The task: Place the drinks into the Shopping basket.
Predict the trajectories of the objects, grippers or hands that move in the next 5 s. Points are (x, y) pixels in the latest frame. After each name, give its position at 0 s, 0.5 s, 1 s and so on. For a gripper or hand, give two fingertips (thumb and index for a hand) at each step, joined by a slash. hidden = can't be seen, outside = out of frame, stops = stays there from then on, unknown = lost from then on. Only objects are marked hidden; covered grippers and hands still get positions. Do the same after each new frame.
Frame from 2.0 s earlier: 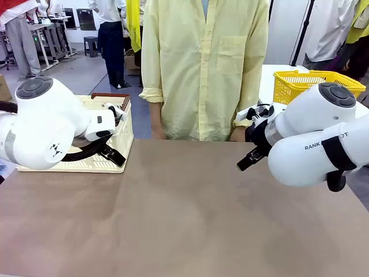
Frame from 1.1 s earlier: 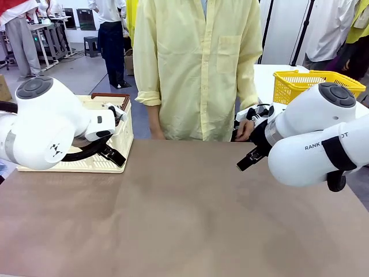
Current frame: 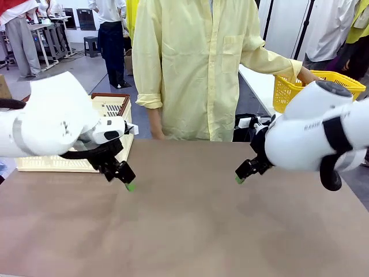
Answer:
blue Pocari Sweat can: hidden (313, 92) (264, 108) (214, 123) (198, 123) (169, 169) (143, 202) (135, 206) stops
hand on the left: (167, 144)/(163, 152) (168, 144)/(164, 152) (178, 134)/(176, 142) (188, 124)/(187, 132) (193, 117)/(196, 130) (180, 165)/(158, 169) (156, 202)/(126, 198) (149, 198)/(126, 192) (156, 172)/(140, 171) (164, 146)/(155, 150) (142, 140)/(138, 148)
hand on the right: (317, 91)/(327, 90) (308, 85)/(321, 78) (263, 97)/(270, 99) (218, 109)/(220, 120) (206, 112)/(208, 126) (230, 135)/(234, 141) (236, 140)/(240, 144) (233, 141)/(238, 145) (227, 141)/(231, 147) (220, 142)/(225, 149) (212, 140)/(217, 147)
robot's left gripper: (130, 186)/(111, 177) (110, 152)/(106, 164) outside/(0, 134) outside outside outside outside outside outside outside (57, 129)/(49, 152)
robot's right gripper: (259, 171)/(238, 178) (277, 166)/(264, 150) outside outside stops

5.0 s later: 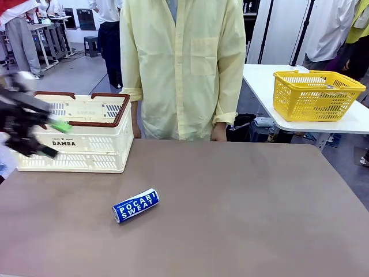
blue Pocari Sweat can: (135, 206) (135, 206) (135, 206) (135, 206) (135, 206) (135, 206) (135, 206) (135, 206) (136, 206) (132, 199) (85, 156)
green Chilsung Cider can: hidden hidden hidden hidden hidden hidden hidden (337, 58) (300, 123) (292, 145) (291, 148)
hand on the left: (142, 140)/(138, 148) outside outside outside (160, 141)/(156, 149) (169, 143)/(165, 151) (169, 143)/(164, 151) (168, 143)/(164, 151) (166, 143)/(162, 151) (166, 141)/(162, 149) (165, 139)/(160, 148)
hand on the right: (212, 140)/(217, 147) (211, 140)/(216, 146) (212, 139)/(217, 145) (245, 124)/(251, 125) (309, 75)/(317, 72) (334, 94)/(343, 93) (337, 72)/(345, 63) (334, 54)/(346, 38) (295, 118)/(314, 112) (286, 141)/(307, 139) (277, 149)/(292, 143)
robot's left gripper: (57, 129)/(49, 152) (148, 178)/(122, 176) (154, 184)/(128, 178) (155, 171)/(133, 159) (129, 195)/(124, 173) (129, 195)/(125, 174) (134, 210)/(128, 190) (141, 220)/(136, 200) (140, 218)/(136, 203) (137, 212)/(134, 200) (99, 174)/(96, 163)

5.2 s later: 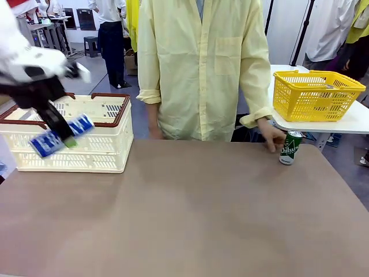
blue Pocari Sweat can: (62, 136) (44, 122) (57, 107) (78, 95) (83, 114) (82, 129) (85, 138) (92, 152) stops
blue Pocari Sweat can: (326, 100) (326, 100) (326, 100) (326, 100) (326, 100) (326, 100) (326, 100) (326, 100) (324, 99) (318, 97) (323, 60)
hand on the left: (164, 139)/(160, 148) (156, 138)/(151, 147) (146, 139)/(142, 147) (142, 141)/(138, 149) (142, 141)/(138, 149) (149, 140)/(145, 148) (169, 141)/(164, 149) (174, 142)/(169, 150) stops
hand on the right: (273, 151)/(285, 144) (224, 141)/(232, 145) (207, 140)/(213, 147) (206, 141)/(212, 148) (209, 142)/(214, 148) (220, 134)/(225, 140) (257, 101)/(257, 111) (305, 80)/(310, 81) (323, 85)/(336, 79) (313, 85)/(325, 84) (321, 54)/(331, 48)
robot's left gripper: (70, 145)/(63, 137) (59, 133)/(48, 127) (67, 104)/(51, 103) (92, 96)/(78, 97) (93, 119)/(79, 120) (93, 131)/(80, 132) (94, 134)/(80, 135) (97, 130)/(75, 131) (93, 116)/(69, 119) (32, 78)/(13, 97) outside

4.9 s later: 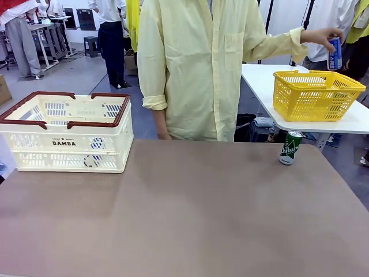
blue Pocari Sweat can: (334, 54) (274, 86) (203, 109) (199, 117) (203, 138) (217, 173) (244, 230) stops
hand on the left: (172, 142)/(168, 150) (175, 138)/(171, 146) (187, 122)/(184, 131) (196, 111)/(194, 124) (205, 131)/(196, 146) (222, 165)/(208, 181) (251, 221)/(232, 237) (254, 220)/(231, 240) (244, 194)/(220, 214) (205, 154)/(189, 168) (157, 138)/(152, 146)
hand on the right: (333, 51)/(342, 40) (270, 71)/(282, 77) (199, 102)/(207, 106) (201, 110)/(209, 114) (223, 129)/(228, 134) (237, 140)/(241, 144) (239, 138)/(242, 142) (240, 138)/(244, 142) (238, 139)/(242, 144) (228, 140)/(233, 145) (216, 140)/(221, 145)
robot's right gripper: outside outside outside outside (341, 143)/(320, 131) (341, 143)/(317, 138) (337, 133)/(311, 134) (318, 131)/(294, 129) (310, 137)/(287, 134) (303, 145)/(281, 142) (302, 147)/(280, 144)

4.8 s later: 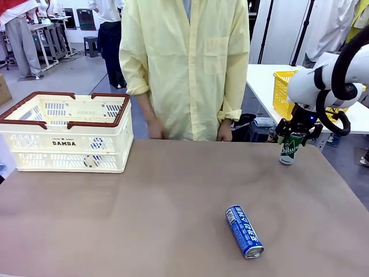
green Chilsung Cider can: (291, 148) (291, 148) (291, 148) (294, 138) (247, 114) (174, 156) (170, 166) (167, 174) (167, 178) stops
hand on the left: (167, 137)/(161, 144) (142, 140)/(138, 148) (144, 140)/(140, 148) (144, 140)/(140, 148) (146, 139)/(141, 148) (148, 140)/(143, 148) (146, 139)/(142, 147) (146, 138)/(141, 147) (150, 139)/(146, 147) (161, 141)/(156, 149) (176, 142)/(171, 150)
hand on the right: (219, 140)/(224, 145) (212, 139)/(218, 144) (214, 140)/(220, 145) (215, 141)/(220, 146) (213, 140)/(219, 145) (215, 139)/(220, 144) (218, 138)/(222, 141) (221, 137)/(225, 138) (234, 124)/(238, 125) (290, 80)/(299, 76) (330, 88)/(344, 87)
robot's right gripper: (303, 146)/(280, 143) (298, 147)/(282, 145) (297, 147)/(283, 145) (300, 139)/(286, 137) (259, 111)/(245, 111) (180, 148)/(168, 154) (167, 169)/(157, 177) (170, 166)/(159, 175) (171, 160)/(155, 171) (213, 104)/(196, 100) (345, 106)/(343, 85)

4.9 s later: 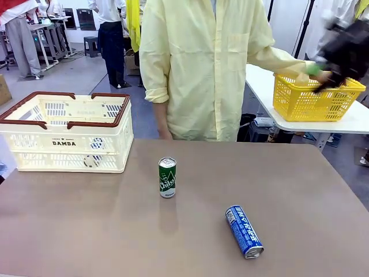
green drink can: hidden hidden hidden hidden (236, 97) (225, 95) (207, 92) (201, 90) stops
hand on the left: (174, 142)/(169, 150) (185, 141)/(180, 149) (180, 138)/(176, 147) (185, 130)/(183, 139) (190, 122)/(189, 131) (195, 111)/(196, 121) (200, 98)/(204, 109) (202, 93)/(206, 104) stops
hand on the right: (329, 85)/(343, 84) (337, 99)/(347, 100) (333, 98)/(343, 99) (292, 94)/(301, 97) (250, 90)/(259, 95) (225, 85)/(228, 92) (210, 79)/(203, 88) (205, 77)/(193, 87) stops
robot's left gripper: outside outside outside outside (82, 86)/(49, 106) (155, 123)/(123, 132) (158, 122)/(128, 132) (154, 109)/(126, 123) (39, 60)/(16, 92) (125, 106)/(98, 125) (165, 138)/(137, 147)
robot's right gripper: (316, 95)/(311, 76) outside outside stops

